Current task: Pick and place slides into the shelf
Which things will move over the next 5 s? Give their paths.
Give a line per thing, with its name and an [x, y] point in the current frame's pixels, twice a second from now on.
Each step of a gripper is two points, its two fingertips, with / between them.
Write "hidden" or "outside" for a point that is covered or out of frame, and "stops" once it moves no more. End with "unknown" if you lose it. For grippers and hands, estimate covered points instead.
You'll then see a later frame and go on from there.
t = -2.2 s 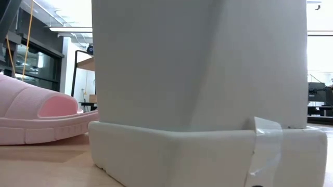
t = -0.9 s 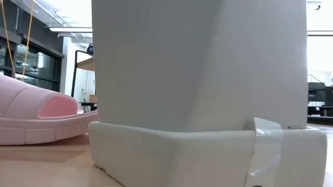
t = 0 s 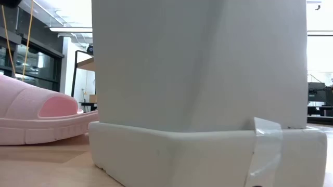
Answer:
pink slide sandal: [37, 112] [37, 112] [37, 112] [37, 112] [37, 112] [37, 112] [37, 112] [36, 112] [32, 111] [22, 108] [27, 39]
black robot gripper: outside outside [44, 19]/[40, 21] [53, 21]/[26, 37] [41, 39]/[4, 53] [37, 56]/[0, 67] [41, 70]/[0, 81] [40, 83]/[3, 90] [28, 84]/[4, 88] [2, 68]/[0, 72] [15, 24]/[5, 27]

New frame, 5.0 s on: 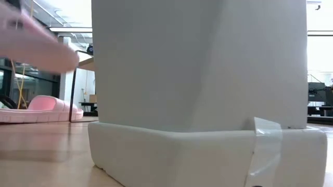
pink slide sandal: [27, 39] [41, 10] hidden hidden hidden hidden hidden hidden hidden hidden hidden

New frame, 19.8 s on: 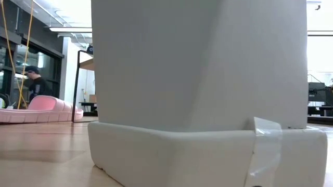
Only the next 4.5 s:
black robot gripper: outside [82, 6]/[80, 6] [74, 6]/[71, 7] [72, 8]/[69, 10] [65, 13]/[62, 15] [55, 23]/[51, 25] [46, 37]/[39, 40] [39, 57]/[27, 62] [37, 67]/[23, 72] [47, 75]/[37, 80]

